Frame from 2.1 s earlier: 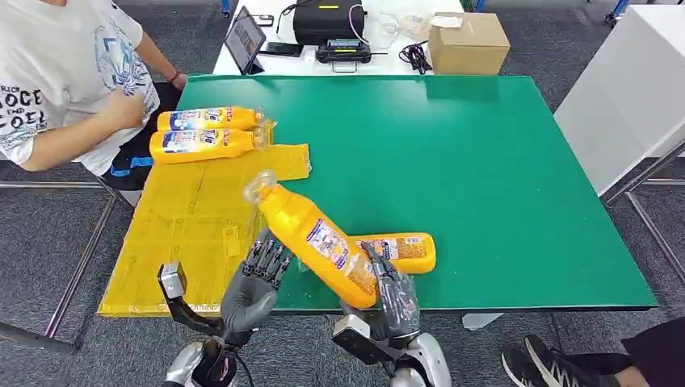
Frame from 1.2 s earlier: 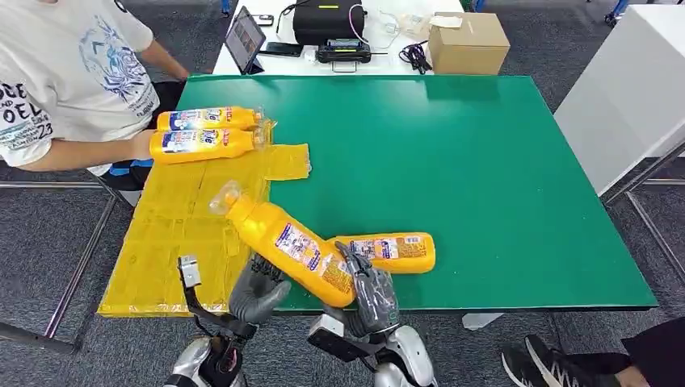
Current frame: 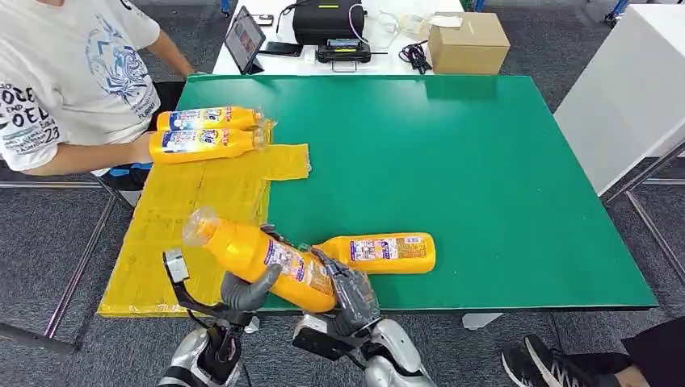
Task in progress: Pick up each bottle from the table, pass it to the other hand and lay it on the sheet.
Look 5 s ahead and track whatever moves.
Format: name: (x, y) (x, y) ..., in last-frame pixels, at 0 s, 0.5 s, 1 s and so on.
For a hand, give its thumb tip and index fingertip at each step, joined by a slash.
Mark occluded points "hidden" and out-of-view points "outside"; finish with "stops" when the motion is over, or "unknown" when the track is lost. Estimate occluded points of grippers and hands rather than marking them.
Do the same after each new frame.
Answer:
orange detergent bottle: (264, 261) (225, 227) (203, 182) (209, 198) (214, 214) (219, 230) (219, 230) (219, 230) (219, 230) (215, 209) (205, 178)
orange detergent bottle: (370, 253) (370, 253) (370, 253) (370, 253) (370, 253) (370, 253) (370, 253) (370, 253) (371, 241) (371, 237) (372, 220)
left robot hand: (277, 266)/(263, 226) (255, 231)/(224, 196) (199, 208)/(210, 152) (217, 223)/(223, 167) (235, 238)/(236, 182) (253, 252)/(249, 198) (217, 217)/(188, 173) (205, 207)/(149, 162) (225, 213)/(168, 161) (244, 216)/(190, 160) (250, 222)/(198, 170)
right robot hand: (308, 313)/(311, 249) (309, 291)/(336, 221) (344, 259)/(381, 179) (344, 255)/(382, 175) (344, 251)/(384, 171) (345, 247)/(385, 167) (355, 258)/(372, 199) (376, 263)/(383, 220) (384, 264)/(388, 225) (385, 265)/(386, 228) (386, 261)/(396, 218)
human hand on the left: (155, 133)/(158, 144) (155, 133)/(158, 144) (155, 133)/(158, 144) (156, 133)/(159, 145) (157, 134)/(161, 146) (158, 135)/(162, 146) (158, 132)/(161, 145) (158, 132)/(161, 144) (135, 97)/(143, 112) (154, 135)/(161, 152) (160, 155)/(173, 173)
human hand on the right: (199, 74)/(209, 76) (205, 75)/(212, 79) (199, 75)/(205, 80) (204, 71)/(210, 77) (209, 68)/(215, 73) (214, 64)/(219, 70) (226, 47)/(234, 34) (217, 15)/(224, 13) (173, 4)/(170, 4) outside outside

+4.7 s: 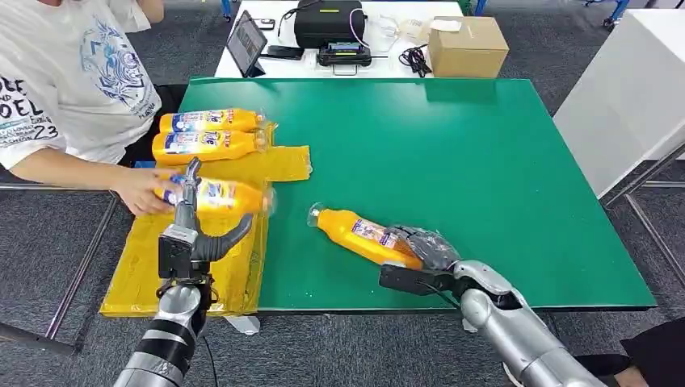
orange detergent bottle: (212, 196) (200, 166) stops
orange detergent bottle: (370, 238) (374, 207) (425, 184) (395, 188) (356, 191) (311, 194) (277, 198) (264, 204) (265, 210) (277, 214) (279, 221)
left robot hand: (250, 216)/(197, 159) (249, 226)/(199, 176) (268, 235)/(237, 186) (297, 269)/(289, 210) (308, 276)/(305, 219) (307, 264)/(296, 217) (298, 254)/(282, 213) (279, 248)/(262, 210) (271, 247)/(257, 212) (277, 247)/(261, 219) (285, 257)/(267, 224)
right robot hand: (385, 265)/(385, 230) (386, 258)/(404, 210) (422, 244)/(462, 203) (399, 248)/(433, 205) (367, 252)/(394, 205) (330, 256)/(349, 205) (304, 261)/(317, 209) (297, 268)/(305, 217) (299, 272)/(303, 220) (306, 273)/(310, 222) (310, 279)/(313, 228)
human hand on the left: (174, 172)/(180, 189) (151, 143)/(169, 163) (139, 114)/(146, 127) (147, 130)/(151, 141) (150, 135)/(153, 146) stops
human hand on the right: outside outside outside (139, 3)/(153, 2) (155, 22)/(168, 22) (181, 55)/(194, 54) (197, 74)/(209, 74) stops

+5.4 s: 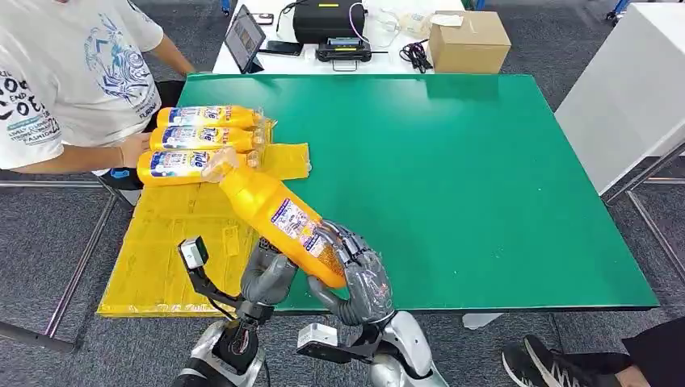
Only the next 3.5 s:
orange detergent bottle: (281, 219) (284, 222) (280, 226) (278, 227) (278, 219) (251, 200) (208, 179) (173, 161)
left robot hand: (285, 259)/(268, 224) (291, 259)/(270, 225) (290, 251)/(269, 223) (291, 249)/(269, 221) (291, 241)/(267, 213) (260, 222)/(242, 190) (211, 200)/(204, 160) (171, 182)/(173, 137)
right robot hand: (311, 279)/(317, 229) (312, 281)/(319, 231) (310, 284)/(316, 233) (309, 286)/(313, 234) (307, 294)/(316, 232) (328, 295)/(342, 215) (367, 287)/(383, 188) (398, 280)/(415, 167)

